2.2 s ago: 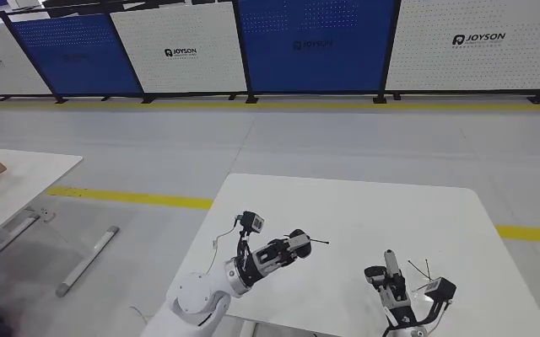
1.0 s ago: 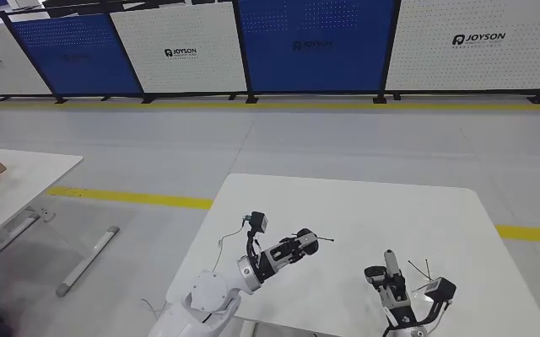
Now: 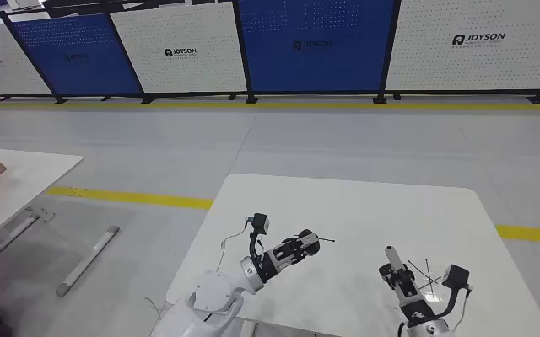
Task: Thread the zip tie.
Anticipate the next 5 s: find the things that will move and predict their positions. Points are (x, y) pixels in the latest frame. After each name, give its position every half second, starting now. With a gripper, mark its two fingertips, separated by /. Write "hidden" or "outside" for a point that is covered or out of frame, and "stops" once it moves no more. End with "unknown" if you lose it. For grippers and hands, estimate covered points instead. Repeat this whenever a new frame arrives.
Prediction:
robot's right gripper: (389, 248)/(386, 264) (392, 248)/(401, 263) (391, 250)/(406, 267) (427, 254)/(459, 279) (441, 249)/(483, 275) (433, 249)/(491, 270) (420, 263)/(477, 274) (425, 264)/(485, 278) (417, 274)/(474, 281) (411, 278)/(468, 283) (414, 272)/(471, 281)

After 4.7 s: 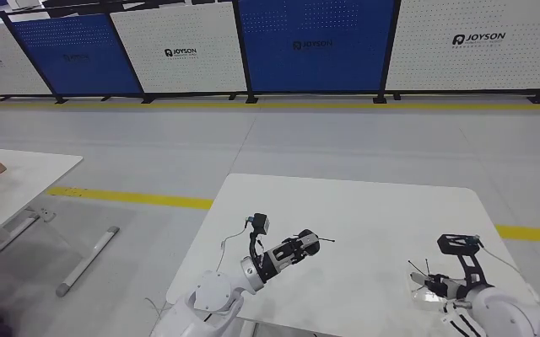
robot's right gripper: (411, 276)/(468, 281) (419, 270)/(476, 281) (419, 271)/(476, 281) (414, 285)/(463, 276) (413, 285)/(464, 276) (408, 280)/(464, 275) (409, 276)/(464, 277) (410, 275)/(454, 275) (406, 276)/(461, 276) (404, 277)/(457, 275) (403, 276)/(456, 273)

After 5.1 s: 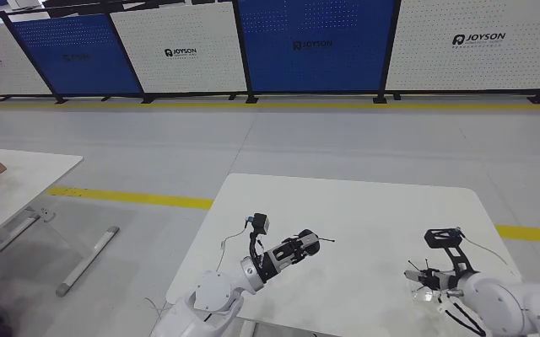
black zip tie: (429, 277) (429, 277) (429, 277) (429, 277) (429, 277) (429, 277) (429, 277) (429, 277) (442, 279) (446, 271) (448, 266)
robot's right gripper: (405, 274)/(457, 273) (423, 273)/(458, 274) (427, 273)/(441, 273) (422, 277)/(434, 276) (425, 279)/(435, 279) (421, 277)/(434, 277) (425, 277)/(429, 277) (428, 277)/(428, 277) (440, 279)/(441, 279) (440, 278)/(441, 278) (447, 263)/(447, 263)

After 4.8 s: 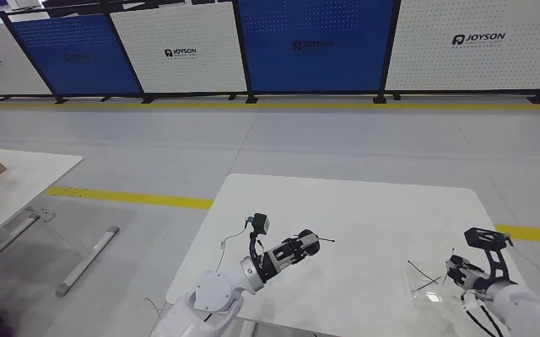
black zip tie: (314, 238) (314, 238) (314, 238) (314, 238) (318, 242) (337, 255) stops
black zip tie: (448, 266) (448, 266) (446, 260) (438, 264) (433, 262) (433, 261) (433, 256) (423, 256) (404, 254) (403, 257) (401, 259)
robot's left gripper: (318, 234)/(318, 234) (318, 234)/(318, 234) (318, 234)/(318, 234) (318, 234)/(318, 234) (319, 234)/(319, 234) (345, 253)/(345, 253) stops
robot's right gripper: (446, 263)/(447, 263) (447, 263)/(447, 263) (444, 257)/(444, 257) (434, 260)/(434, 260) (431, 259)/(431, 259) (431, 259)/(431, 259) (426, 253)/(426, 254) (417, 249)/(417, 249) (401, 248)/(401, 249) (407, 245)/(407, 245) (399, 254)/(399, 254)

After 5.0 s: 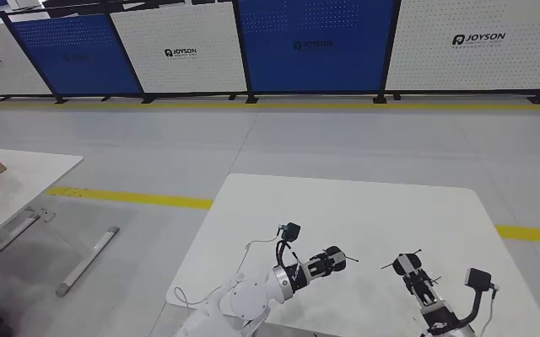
black zip tie: (401, 259) (403, 259) (399, 257) (394, 255) (388, 254) (380, 252) (378, 252) (381, 251) (384, 251) stops
robot's right gripper: (399, 254)/(399, 254) (401, 252)/(401, 252) (398, 251)/(398, 251) (398, 250)/(398, 250) (384, 248)/(384, 248) (377, 245)/(378, 245) (378, 245)/(379, 245) (377, 245)/(377, 245) (383, 245)/(383, 245) stops

